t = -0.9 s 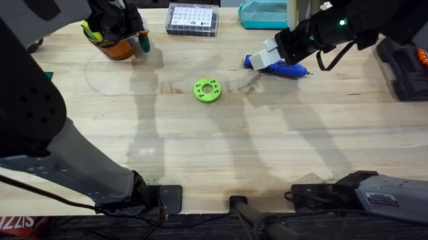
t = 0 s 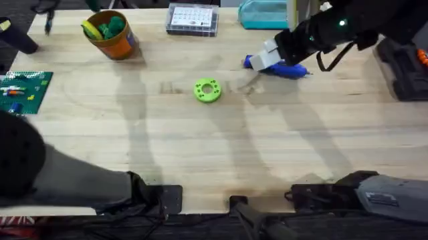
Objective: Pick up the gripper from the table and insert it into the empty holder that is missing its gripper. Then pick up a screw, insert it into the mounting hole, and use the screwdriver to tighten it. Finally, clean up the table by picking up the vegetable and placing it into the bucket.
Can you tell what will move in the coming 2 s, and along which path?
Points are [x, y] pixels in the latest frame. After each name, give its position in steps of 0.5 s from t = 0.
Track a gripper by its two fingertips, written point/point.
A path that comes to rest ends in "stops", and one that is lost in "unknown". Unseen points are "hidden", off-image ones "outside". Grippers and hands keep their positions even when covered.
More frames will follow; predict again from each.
dark green toy vegetable: [92, 3] [105, 27] [104, 27] stops
left gripper: outside [109, 18]/[99, 23] [108, 17]/[97, 23] [119, 15]/[84, 31] [108, 15]/[70, 32]

